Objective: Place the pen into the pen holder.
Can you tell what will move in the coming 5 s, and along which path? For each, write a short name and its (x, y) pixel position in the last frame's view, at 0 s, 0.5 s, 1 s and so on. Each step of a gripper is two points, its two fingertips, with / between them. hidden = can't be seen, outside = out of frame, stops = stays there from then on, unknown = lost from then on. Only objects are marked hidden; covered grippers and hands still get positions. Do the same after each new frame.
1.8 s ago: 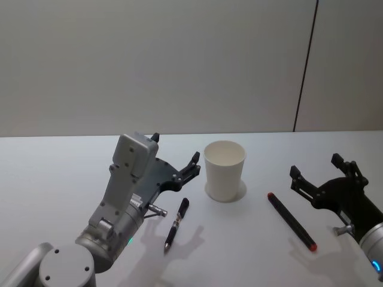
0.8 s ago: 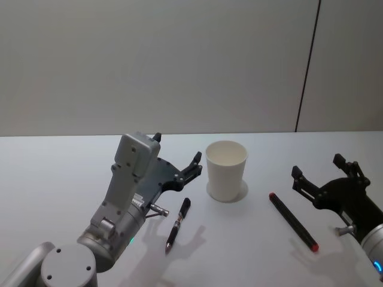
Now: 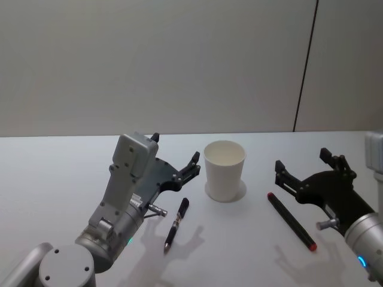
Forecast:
robot's right gripper: (279, 166)/(322, 153) (294, 172)/(337, 161) (296, 178)/(338, 168) (294, 184)/(335, 175) (294, 193)/(333, 187) (288, 212)/(325, 207) (282, 225)/(318, 221) (280, 229)/(315, 224) (281, 223)/(316, 218) (282, 215)/(316, 211) (278, 209)/(311, 204)

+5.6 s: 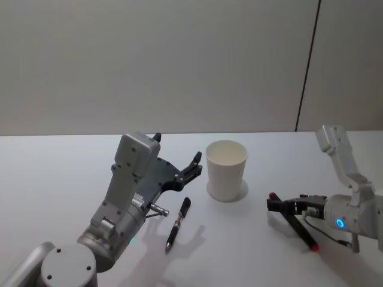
black marker with red ends: (292, 222) (292, 222) (289, 223) (285, 225) (285, 224) (286, 212) (288, 191) (286, 170) (278, 151) (271, 130) (266, 109)
robot's right gripper: (269, 205)/(300, 199) (264, 207)/(294, 201) (265, 209)/(287, 203) (267, 209)/(274, 207) (267, 208)/(272, 207) (269, 195)/(275, 193) (271, 173)/(277, 170) (267, 151)/(274, 147) (258, 130)/(264, 126) (249, 112)/(256, 106) (248, 92)/(254, 86)

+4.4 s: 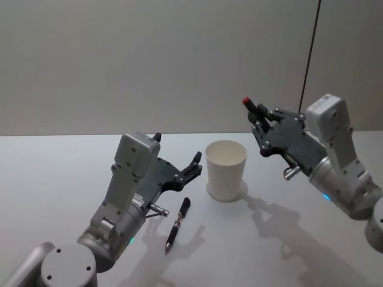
black marker with red ends: (272, 135) (267, 113) (269, 101) (265, 102) (256, 105) (251, 107) (246, 111) (237, 117) (228, 119) (223, 120) (223, 121)
robot's right gripper: (251, 116)/(257, 110) (247, 95)/(253, 89) (257, 85)/(262, 79) (258, 85)/(263, 80) (248, 87)/(253, 82) (240, 88)/(246, 84) (234, 93)/(239, 89) (224, 98)/(229, 95) (215, 101)/(220, 97) (210, 102)/(216, 98) (209, 103)/(214, 99)

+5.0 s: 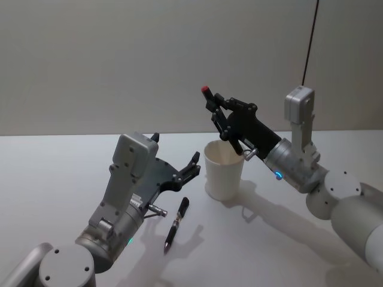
black marker with red ends: (223, 121) (223, 120) (223, 123) (221, 136) (220, 149) (221, 157) (224, 158) (232, 160) (236, 161) stops
robot's right gripper: (209, 103)/(214, 99) (210, 103)/(215, 99) (210, 103)/(215, 98) (210, 106)/(215, 102) (211, 111)/(216, 107) (205, 116)/(221, 104) (200, 120)/(226, 100) (201, 112)/(228, 91) (209, 103)/(239, 83) (220, 96)/(254, 78) (235, 101)/(273, 86)

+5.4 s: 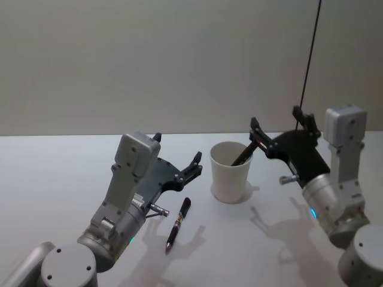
robot's left gripper: (157, 138)/(195, 157) (157, 138)/(195, 157) (157, 138)/(195, 157) (157, 138)/(195, 157) (157, 138)/(195, 158) (155, 146)/(192, 166) (149, 162)/(184, 180) (142, 178)/(177, 192) (142, 184)/(178, 196) (146, 193)/(182, 206) (149, 213)/(184, 226)
robot's right gripper: (252, 121)/(292, 109) (268, 145)/(311, 135) (282, 157)/(327, 149) (290, 163)/(336, 155) (292, 164)/(338, 157) stops

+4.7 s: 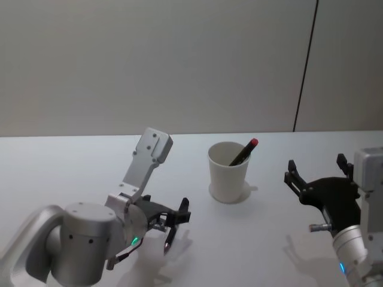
black and silver pen: (176, 225) (176, 225) (176, 225) (176, 225) (176, 225) (176, 225) (175, 225) (172, 222) (171, 210) (169, 198) (166, 164)
robot's left gripper: (148, 200)/(183, 213) (149, 220)/(184, 233) (151, 228)/(185, 241) (155, 227)/(190, 239) (156, 225)/(190, 236) (159, 225)/(184, 234) (163, 229)/(174, 233) (164, 233)/(169, 235) (164, 231)/(169, 233) (162, 207)/(167, 209) (156, 175)/(162, 177)

